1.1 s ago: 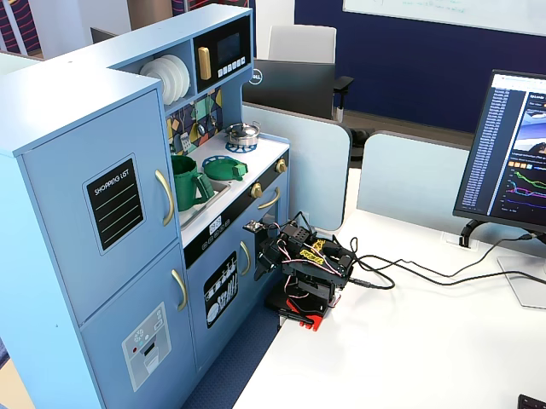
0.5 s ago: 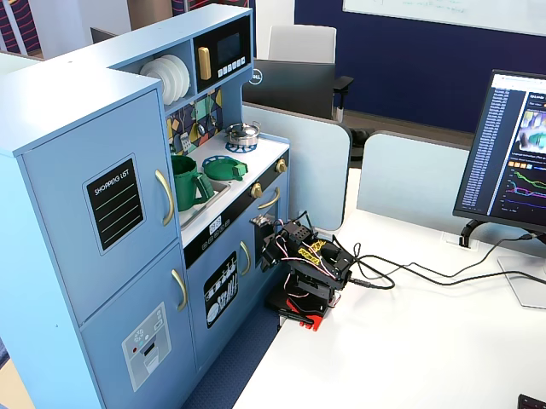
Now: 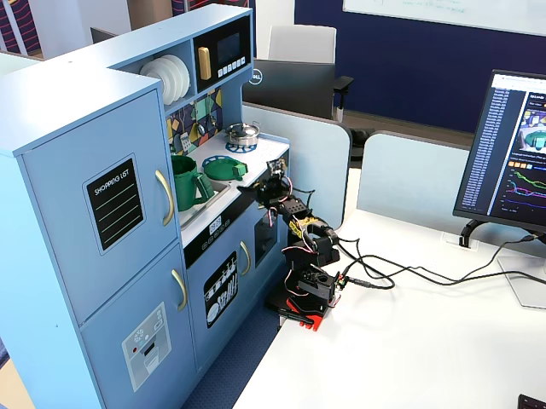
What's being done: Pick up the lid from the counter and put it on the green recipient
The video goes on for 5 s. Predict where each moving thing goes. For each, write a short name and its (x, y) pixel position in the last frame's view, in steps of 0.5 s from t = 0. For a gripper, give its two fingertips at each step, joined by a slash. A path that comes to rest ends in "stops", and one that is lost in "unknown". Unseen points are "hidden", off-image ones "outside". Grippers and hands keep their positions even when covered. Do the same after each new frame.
green lid: (225, 169) (225, 169) (225, 169) (221, 162) (207, 151) (186, 146) (183, 158) (182, 162) stops
black robot gripper: (236, 188)/(241, 187) (230, 181)/(239, 179) (224, 174)/(236, 170) (223, 163)/(232, 159) (214, 151)/(219, 148) (194, 145)/(200, 142) (189, 156)/(195, 153) (186, 161)/(195, 152) (183, 162)/(199, 149) (208, 174)/(223, 163) (251, 244)/(255, 242)

